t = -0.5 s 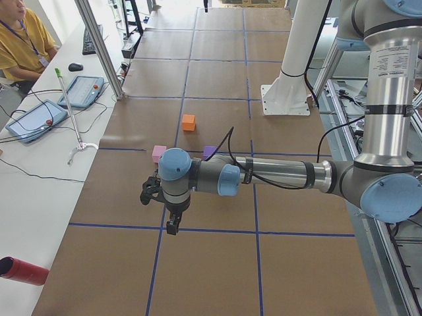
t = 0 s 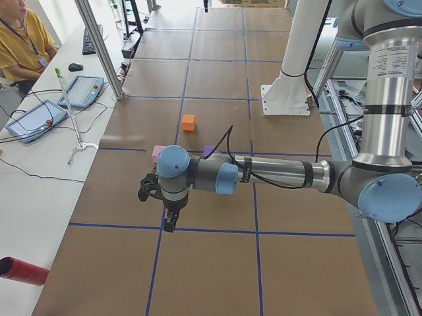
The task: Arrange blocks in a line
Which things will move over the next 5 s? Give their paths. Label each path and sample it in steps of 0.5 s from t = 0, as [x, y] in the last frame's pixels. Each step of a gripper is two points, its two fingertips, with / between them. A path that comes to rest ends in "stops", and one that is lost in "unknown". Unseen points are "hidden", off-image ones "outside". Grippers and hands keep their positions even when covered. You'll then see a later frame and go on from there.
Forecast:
orange cube: [189, 122] [189, 122] [189, 122] [189, 122] [189, 122] [187, 125] [185, 128] [183, 132] [184, 142] [185, 152] [185, 155]
left gripper: [168, 232]/[172, 226] [169, 196]/[172, 191] [169, 160]/[172, 156] [169, 124]/[171, 122] [180, 124]/[181, 121] [181, 128]/[182, 125] [181, 133]/[183, 128] [181, 138]/[183, 133] [179, 146]/[181, 141] [177, 155]/[178, 150] [174, 179]/[176, 174]

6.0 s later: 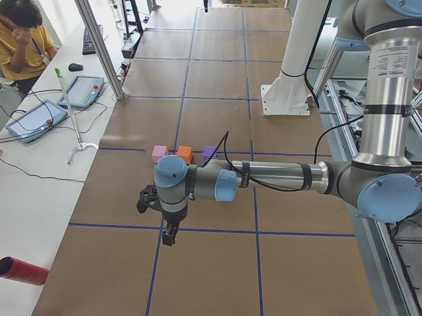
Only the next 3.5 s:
left gripper: [167, 245]/[171, 239] [169, 243]/[172, 237] [170, 241]/[173, 235] [169, 238]/[172, 232] stops

